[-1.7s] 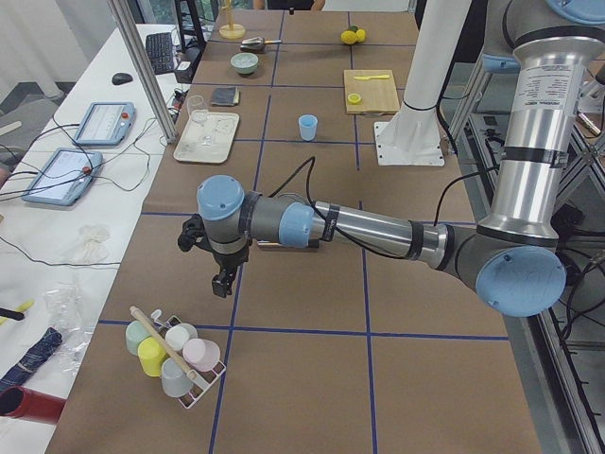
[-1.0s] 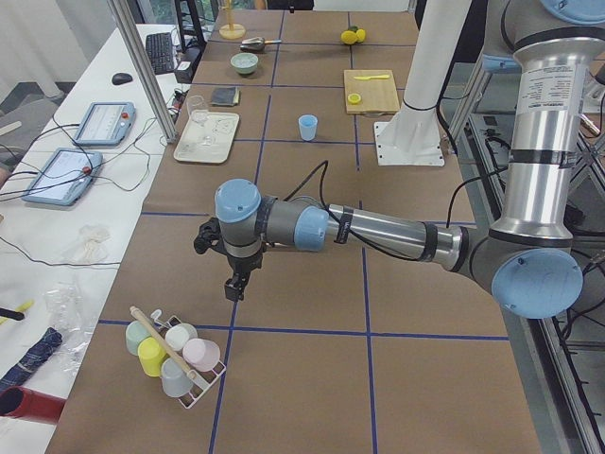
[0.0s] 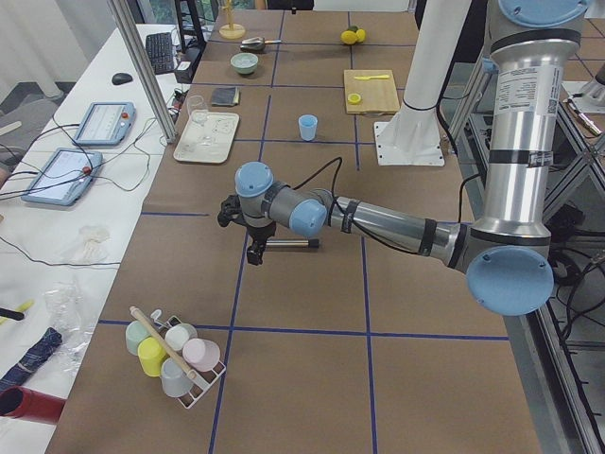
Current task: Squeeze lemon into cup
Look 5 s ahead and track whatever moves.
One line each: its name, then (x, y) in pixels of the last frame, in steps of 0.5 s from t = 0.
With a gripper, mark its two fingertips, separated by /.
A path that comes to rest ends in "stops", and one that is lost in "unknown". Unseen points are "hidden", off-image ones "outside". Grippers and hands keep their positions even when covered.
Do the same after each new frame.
yellow lemon slice: (354, 98) (354, 98) (354, 98) (354, 98) (354, 98) (354, 98) (354, 98) (354, 98) (354, 98) (354, 98) (355, 111)
robot's left gripper: (259, 262)/(271, 237) (274, 252)/(282, 228) (273, 251)/(280, 227) (269, 243)/(277, 220) (266, 240)/(275, 217) (266, 239)/(275, 216) (266, 239)/(275, 215) (266, 238)/(275, 214) stops
robot's right gripper: (293, 13)/(291, 6) (295, 16)/(292, 9) (298, 28)/(297, 23) (313, 54)/(314, 48) (337, 82)/(337, 74) (348, 92)/(348, 83) (354, 99)/(354, 89) (355, 102)/(354, 91) stops

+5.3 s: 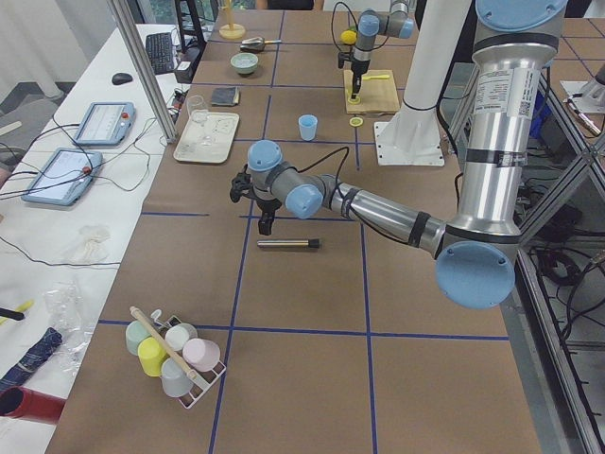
yellow lemon slice: (354, 95) (351, 90) (348, 87) (341, 88) (330, 93) (319, 97) (313, 103) (310, 109) (308, 115) (306, 118) hidden
robot's left gripper: (268, 233)/(276, 209) (268, 231)/(276, 208) (268, 231)/(276, 207) (268, 233)/(276, 209) (268, 233)/(275, 209) (268, 233)/(275, 209) (268, 233)/(275, 209) (267, 232)/(275, 208) (267, 232)/(275, 208) (266, 240)/(271, 216) (265, 248)/(267, 226)
robot's right gripper: (353, 99)/(353, 94) (352, 95)/(351, 92) (349, 92)/(349, 88) (346, 93)/(346, 89) (338, 94)/(338, 90) (320, 105)/(321, 101) (306, 116)/(308, 111) (303, 122)/(306, 116) (304, 122)/(308, 114) (301, 99)/(306, 92) (291, 64)/(295, 57)

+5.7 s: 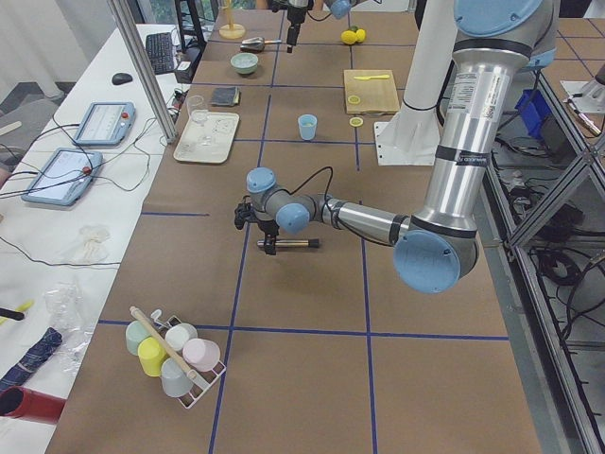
steel muddler with black tip: (288, 243) (288, 243) (288, 205) (287, 161) (290, 118) (295, 92) (292, 83) (292, 88) (293, 97) (296, 100) (298, 103)
robot's left gripper: (273, 255)/(276, 235) (276, 250)/(278, 240) (275, 227)/(276, 221) (269, 179)/(271, 172) (276, 122)/(278, 116) (284, 83)/(287, 77) (281, 77)/(285, 72) (281, 84)/(284, 80) (282, 90)/(285, 85) (287, 93)/(290, 88) (289, 97)/(292, 93)

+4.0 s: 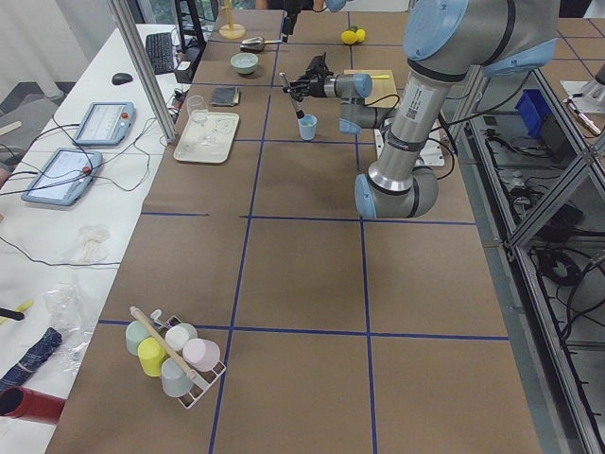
steel muddler with black tip: (293, 96) (296, 100) (298, 103) (299, 105) (299, 107) (299, 96) (295, 78) (281, 87) (270, 133) (260, 180) (277, 210)
robot's left gripper: (282, 90)/(285, 85) (286, 92)/(289, 88) (289, 97)/(292, 93) (291, 102)/(294, 98) (291, 103)/(294, 99) (291, 92)/(295, 88) (287, 63)/(291, 59) (271, 79)/(275, 75) (256, 122)/(260, 118) (246, 179)/(251, 174) (271, 224)/(274, 218)

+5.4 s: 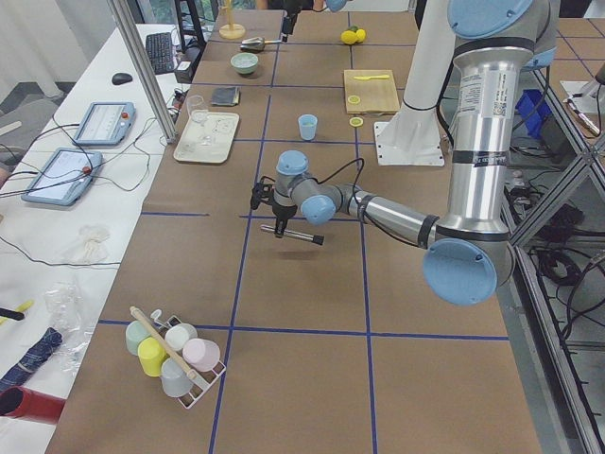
steel muddler with black tip: (292, 234) (284, 241) (278, 246) (277, 246) (276, 246) (276, 246) hidden hidden hidden hidden hidden
robot's left gripper: (278, 242)/(280, 235) (268, 247)/(270, 241) (265, 249)/(266, 243) (264, 249)/(265, 243) (264, 252)/(266, 240) (252, 247)/(258, 226) (232, 261)/(245, 236) (232, 296)/(250, 269) (246, 312)/(261, 281) (256, 300)/(268, 269) (253, 303)/(266, 272)
robot's right gripper: (284, 42)/(289, 35) (284, 42)/(289, 35) (284, 42)/(289, 35) (284, 42)/(289, 35) (284, 42)/(289, 35) (284, 42)/(289, 35) (285, 39)/(289, 31) (289, 27)/(291, 19) (293, 16)/(294, 8) (297, 14)/(296, 6) (298, 13)/(298, 5)

